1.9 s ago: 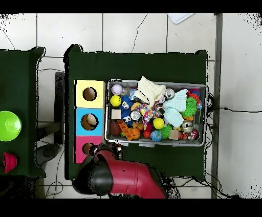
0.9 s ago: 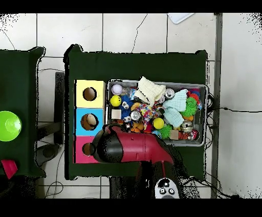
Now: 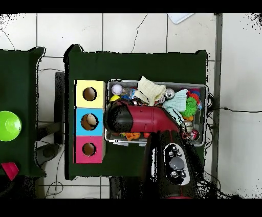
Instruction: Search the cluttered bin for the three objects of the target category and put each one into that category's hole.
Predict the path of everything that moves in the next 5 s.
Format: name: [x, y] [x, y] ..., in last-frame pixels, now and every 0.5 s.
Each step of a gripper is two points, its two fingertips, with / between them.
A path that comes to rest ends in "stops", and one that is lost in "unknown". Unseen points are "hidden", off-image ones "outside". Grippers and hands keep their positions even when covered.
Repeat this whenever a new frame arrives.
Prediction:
pink bowl: [10, 170] [9, 167] [9, 166] [10, 168] [10, 170] [13, 172] [20, 177] [27, 180] [26, 179] [12, 185] [7, 183]
gripper: [123, 101]/[132, 100] [124, 87]/[133, 85] [119, 80]/[126, 76] [115, 80]/[121, 74] [119, 79]/[124, 73] [126, 78]/[131, 71] [128, 82]/[134, 76] [128, 84]/[133, 78] [128, 85]/[134, 79] [129, 86]/[134, 80] [129, 90]/[134, 84]

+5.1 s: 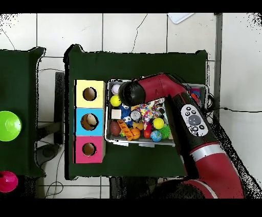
pink bowl: [7, 182] [17, 161] [15, 145] [5, 139] [0, 137] [0, 124] hidden hidden hidden hidden hidden
gripper: [130, 91]/[134, 85] [130, 92]/[135, 85] [128, 91]/[133, 84] [128, 90]/[132, 84] [126, 91]/[130, 84] [125, 91]/[128, 85] [124, 93]/[127, 86] [124, 91]/[126, 88] [125, 91]/[126, 87] [129, 88]/[131, 85] [137, 90]/[140, 88]

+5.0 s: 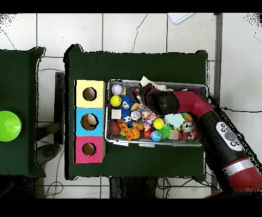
clear plastic bottle: hidden [134, 101] [118, 105] [105, 109] [98, 114] [92, 120] [85, 122] [78, 125] stops
gripper: [137, 90]/[140, 88] [128, 96]/[131, 93] [111, 101]/[114, 98] [97, 108]/[100, 104] [95, 111]/[97, 107] [88, 119]/[91, 115] [79, 122]/[82, 118] [73, 124]/[76, 120] stops

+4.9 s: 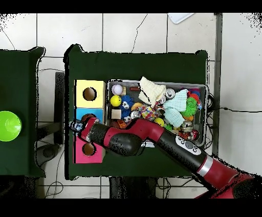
clear plastic bottle: [77, 126] [78, 123] [80, 121] [78, 121] [77, 122] [75, 123] [72, 124] [74, 124] [78, 123] [80, 123] [80, 122]
gripper: [73, 124]/[75, 120] [75, 122]/[77, 118] [76, 119]/[79, 115] [74, 119]/[77, 115] [74, 120]/[76, 115] [72, 121]/[74, 117] [70, 123]/[72, 119] [71, 122]/[73, 118] [73, 122]/[76, 118] [76, 121]/[78, 117] [76, 120]/[78, 116]

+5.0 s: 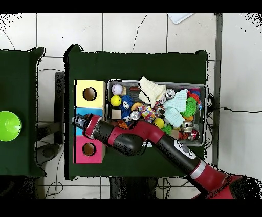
clear plastic bottle: [80, 122] [79, 120] [79, 120] [80, 120] [81, 120] [87, 121] [89, 122] stops
gripper: [76, 120]/[78, 116] [75, 119]/[77, 115] [75, 119]/[77, 115] [76, 118]/[78, 114] [76, 118]/[78, 114] [75, 121]/[79, 113] [75, 122]/[79, 114] [75, 122]/[78, 114] [80, 120]/[83, 112] [86, 119]/[89, 111] [92, 117]/[94, 109]

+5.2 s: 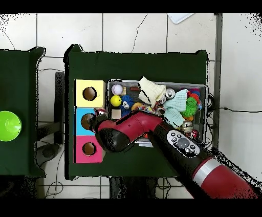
gripper: [92, 117]/[94, 109] [93, 117]/[95, 109] [98, 115]/[101, 107] [105, 112]/[109, 105] [115, 100]/[120, 93] [120, 96]/[125, 89] [126, 98]/[129, 91] [137, 94]/[140, 87] [149, 89]/[152, 82] [156, 93]/[158, 86] [161, 104]/[163, 98]

